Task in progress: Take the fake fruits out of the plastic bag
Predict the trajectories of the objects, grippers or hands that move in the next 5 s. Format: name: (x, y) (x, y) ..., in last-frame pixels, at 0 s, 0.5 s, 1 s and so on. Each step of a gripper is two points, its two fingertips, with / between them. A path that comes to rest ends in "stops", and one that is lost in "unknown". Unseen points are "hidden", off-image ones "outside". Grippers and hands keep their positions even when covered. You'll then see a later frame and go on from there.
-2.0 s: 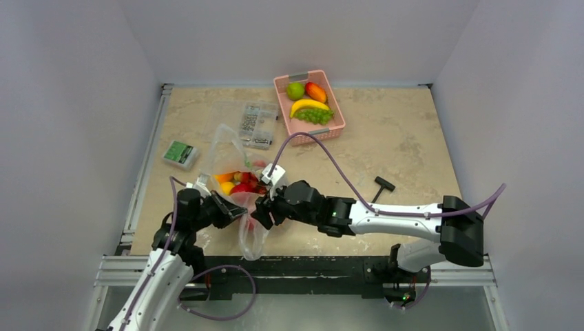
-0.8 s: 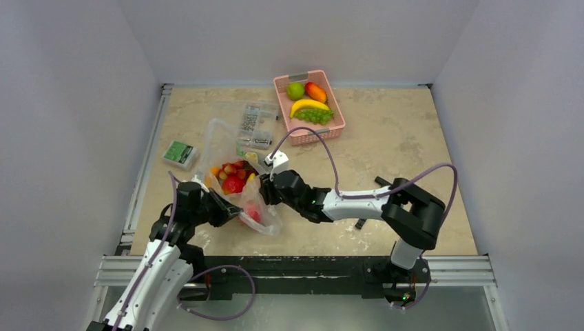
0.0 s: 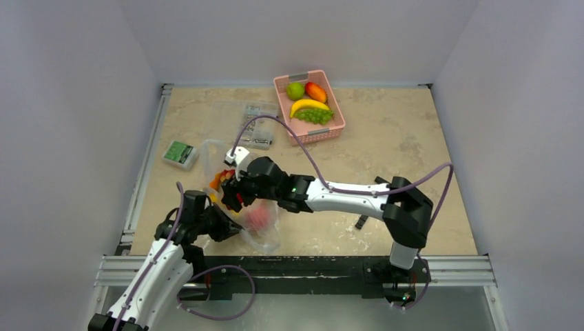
red apple: (235, 198) (234, 199) (233, 199) (229, 189) (244, 164) (286, 121) (300, 110) (297, 125) stops
robot's right gripper: (223, 199)/(234, 186) (224, 204)/(238, 188) (228, 200)/(241, 186) (225, 195)/(239, 180) (231, 189)/(245, 174) (280, 126)/(299, 120) (295, 107)/(311, 105) (292, 123)/(307, 120) (288, 126)/(306, 122) (289, 110)/(311, 103) (245, 186)/(251, 176)

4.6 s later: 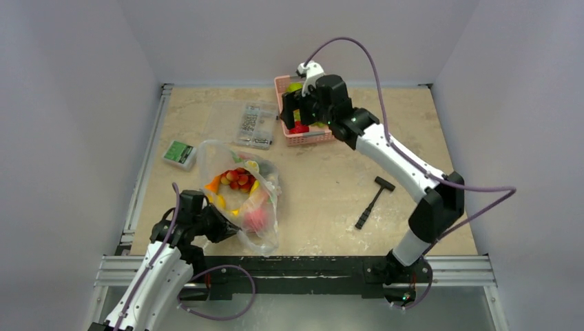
yellow lemon: (217, 199) (217, 200) (218, 201) (218, 201) (217, 198) (216, 197) (221, 192) (228, 186) (235, 180) (268, 142) (303, 101)
slim yellow banana: (246, 201) (246, 201) (245, 199) hidden (239, 204) hidden (236, 209) (238, 207) (241, 206) stops
robot's right gripper: (281, 116)/(302, 106) (239, 193)/(245, 183) (223, 191)/(231, 182) (232, 206)/(240, 190) (227, 212)/(232, 190) (225, 209)/(228, 193) (235, 193)/(240, 184) (233, 186)/(239, 177) (242, 190)/(247, 180) (263, 162)/(271, 154) (305, 112)/(315, 111)

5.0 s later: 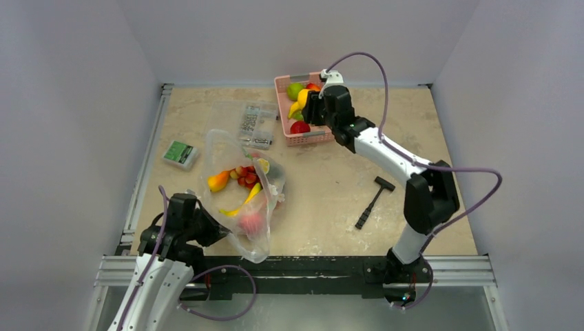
yellow lemon: (306, 98) (291, 96) stops
bunch of red lychees: (245, 176) (245, 176) (245, 176) (245, 176) (245, 176) (245, 176) (245, 176) hidden hidden (243, 183) (238, 188)
robot's right gripper: (304, 111)/(315, 110) (289, 106)/(297, 107) (281, 103)/(298, 103) (288, 107)/(308, 106) (261, 184)/(277, 170) (235, 200)/(244, 189) (237, 186)/(246, 177) (244, 183)/(256, 169) (248, 181)/(259, 168) (247, 179)/(252, 173) (248, 187)/(252, 180)

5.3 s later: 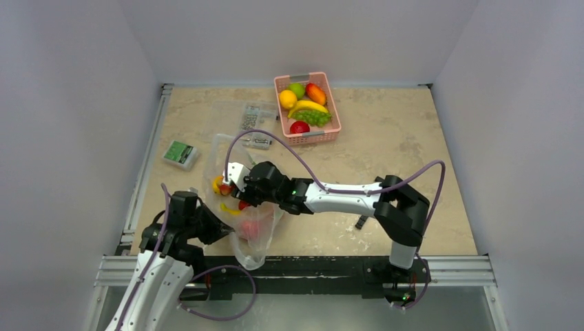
bunch of red lychees: (234, 191) (228, 185) (223, 190) (252, 142) (295, 100) (312, 86) (313, 81) (312, 102) stops
robot's left gripper: (232, 230)/(232, 230) (232, 230)/(232, 230) (232, 230)/(232, 230) (232, 230)/(232, 230) (232, 230)/(232, 230) (233, 228)/(233, 228) (233, 217)/(233, 217) (230, 218)/(230, 218) (233, 215)/(233, 215) (236, 202)/(236, 202) (240, 232)/(240, 232)
robot's right gripper: (240, 193)/(244, 185) (234, 191)/(238, 182) (226, 194)/(229, 185) (247, 149)/(251, 143) (305, 91)/(311, 92) (312, 96)/(318, 99) (308, 78)/(317, 81) (310, 92)/(326, 95) (276, 136)/(294, 130) (248, 182)/(253, 175) (240, 190)/(244, 187)

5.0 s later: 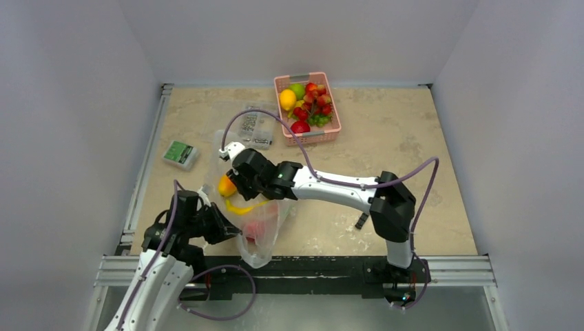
clear plastic bag: (248, 197) (253, 196) (265, 197) (263, 189) (264, 187) (263, 188) (257, 193) (255, 192) stops
dark green avocado: hidden hidden hidden hidden hidden hidden (237, 174) (233, 169) (257, 146) (317, 109) (318, 117)
orange pear: (228, 185) (233, 183) (250, 186) (247, 176) (249, 176) (249, 176) hidden (236, 175) stops
slim yellow banana: (245, 208) (247, 208) (254, 207) (253, 199) (253, 198) (252, 199) (249, 199) (241, 198) stops
robot's left gripper: (241, 232)/(241, 232) (245, 234)/(245, 234) (246, 233)/(246, 233) (241, 217)/(241, 217) (240, 220)/(240, 220) (240, 223)/(240, 223) (229, 217)/(229, 217) (220, 217)/(220, 217) stops
robot's right gripper: (239, 190)/(243, 187) (260, 187)/(265, 182) (275, 196)/(288, 184) (275, 190)/(290, 177) (285, 198)/(300, 186) (273, 194)/(283, 185) (234, 176)/(244, 167) (220, 176)/(229, 166) (253, 143)/(265, 133) (313, 96)/(327, 96) (315, 104)/(327, 104)

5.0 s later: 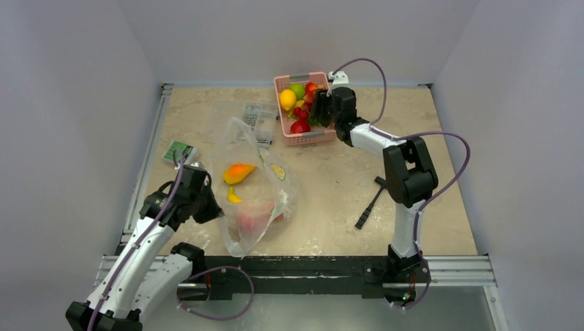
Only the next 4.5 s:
clear plastic bag: (255, 188) (255, 188) (255, 188) (255, 188) (255, 189) (254, 190) (254, 192) (261, 193) stops
dark green avocado: (318, 118) (318, 122) (317, 131) stops
orange pear: (237, 173) (237, 173) (237, 173) (237, 173) (237, 173) hidden (234, 177) (240, 178) stops
slim yellow banana: (237, 198) (237, 198) (237, 198) (237, 198) (237, 198) (237, 198) (237, 198) (247, 202) (250, 205) (245, 203)
robot's left gripper: (222, 213)/(222, 213) (223, 214)/(223, 214) (225, 215)/(225, 215) (227, 216)/(227, 216) (227, 216)/(227, 216) (224, 215)/(224, 215) (226, 215)/(226, 215) (241, 229)/(241, 229) (241, 235)/(241, 235) (235, 229)/(235, 229)
robot's right gripper: (315, 104)/(326, 103) (313, 106)/(330, 103) (307, 115)/(326, 112) (274, 171)/(287, 158) (241, 194)/(246, 184) (235, 181)/(239, 171) (234, 188)/(241, 174) (261, 191)/(269, 181) (259, 201)/(268, 191) (242, 200)/(252, 184)

